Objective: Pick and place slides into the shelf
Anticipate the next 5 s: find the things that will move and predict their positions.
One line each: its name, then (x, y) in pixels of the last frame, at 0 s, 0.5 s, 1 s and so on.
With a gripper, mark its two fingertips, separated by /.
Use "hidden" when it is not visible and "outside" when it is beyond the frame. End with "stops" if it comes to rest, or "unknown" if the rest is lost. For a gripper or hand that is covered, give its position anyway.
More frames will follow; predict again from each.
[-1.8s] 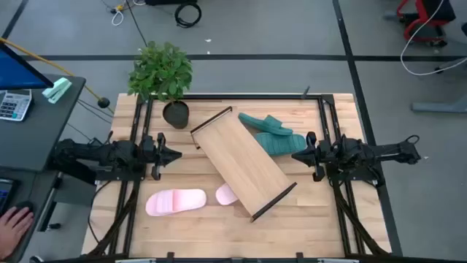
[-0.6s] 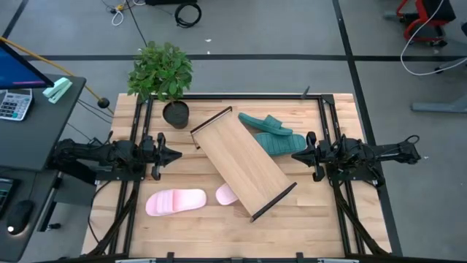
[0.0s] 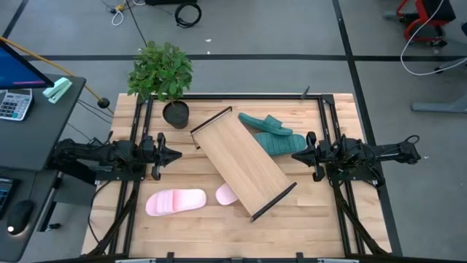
robot's left gripper: (181, 154)/(181, 156) (181, 154)/(181, 156) (181, 154)/(181, 156) (181, 154)/(181, 156) (181, 154)/(181, 156) (181, 154)/(181, 156) (181, 152)/(181, 153) (180, 151)/(180, 152) (174, 138)/(174, 139) (176, 121)/(176, 121) (176, 99)/(176, 103)
robot's right gripper: (291, 157)/(291, 156) (291, 157)/(291, 156) (291, 157)/(291, 156) (291, 157)/(291, 156) (291, 157)/(291, 156) (291, 157)/(291, 156) (291, 157)/(291, 156) (291, 156)/(291, 156) (307, 135)/(307, 134) (307, 118)/(307, 117) (317, 102)/(317, 101)

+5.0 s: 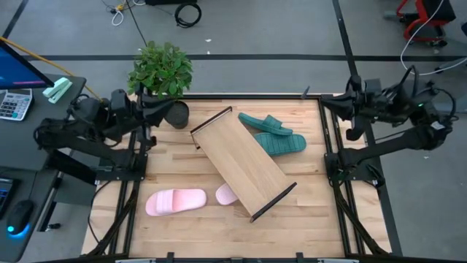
robot's left gripper: (176, 99)/(176, 103) (187, 96)/(189, 105) (186, 93)/(190, 103) (190, 96)/(195, 105) (190, 113)/(194, 124) (177, 115)/(180, 125) (178, 116)/(181, 125) (181, 121)/(184, 130) stops
robot's right gripper: (317, 102)/(317, 101) (320, 102)/(320, 101) (320, 103)/(320, 102) (318, 105)/(319, 104) (308, 103)/(309, 102) (291, 113)/(291, 112) (293, 105)/(293, 102) (291, 112)/(291, 106) (291, 114)/(291, 108) (293, 122)/(294, 116) (288, 136)/(289, 131)

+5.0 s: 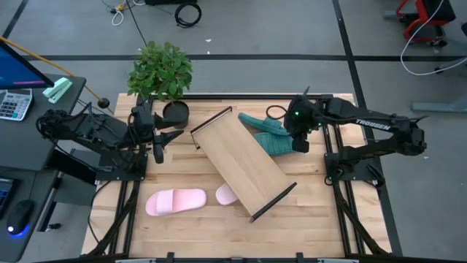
teal slide sandal: (266, 124) (266, 124) (266, 124) (269, 116) (271, 108) (257, 110) (242, 112) (234, 116) (231, 123) stops
robot's right gripper: (288, 136)/(289, 131) (286, 141)/(288, 131) (285, 136)/(286, 126) (284, 132)/(285, 127) (292, 118)/(293, 116) (291, 107)/(292, 105) (268, 103)/(267, 101) (257, 104)/(256, 102) (255, 114)/(254, 112) stops

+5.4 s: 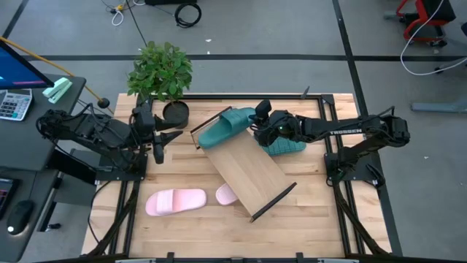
robot's right gripper: (250, 118)/(249, 116) (248, 119)/(247, 117) (250, 124)/(249, 119) (251, 125)/(249, 116) (253, 121)/(251, 113) (253, 121)/(251, 114) (253, 121)/(253, 119) (255, 118)/(255, 116) (257, 121)/(256, 115) (257, 122)/(255, 115) (267, 122)/(265, 112)

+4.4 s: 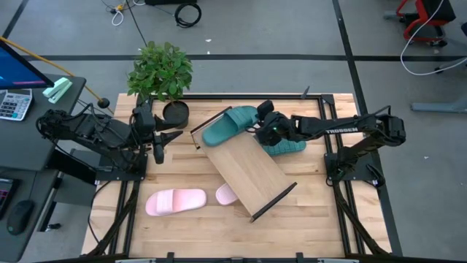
teal slide sandal: (279, 144) (279, 144) (279, 144) (279, 144) (279, 144) (279, 144) (279, 144) (279, 144) (279, 144) (279, 138) (285, 124)
robot's left gripper: (180, 125)/(183, 132) (180, 124)/(183, 132) (180, 126)/(182, 133) (180, 125)/(183, 133) (188, 132)/(192, 141) stops
robot's right gripper: (257, 122)/(255, 115) (265, 120)/(264, 110) (284, 131)/(285, 121) (296, 147)/(294, 137) (296, 151)/(294, 142) (292, 156)/(290, 145) (287, 154)/(286, 143) (284, 155)/(284, 145) (286, 151)/(286, 149) (288, 145)/(288, 145) (294, 130)/(294, 130)

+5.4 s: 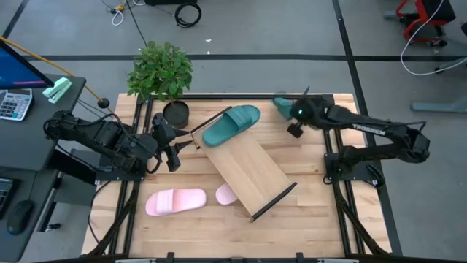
teal slide sandal: (293, 113) (290, 136) (288, 134) (287, 134) (287, 134) (287, 134) (287, 134) (287, 134) (287, 131) stops
robot's right gripper: (298, 113)/(298, 113) (295, 104)/(295, 104) (295, 132)/(298, 129) (287, 130)/(293, 126) (284, 142)/(288, 134) (286, 153)/(291, 144) (286, 157)/(292, 148) (284, 153)/(290, 144) (289, 146)/(294, 137) stops

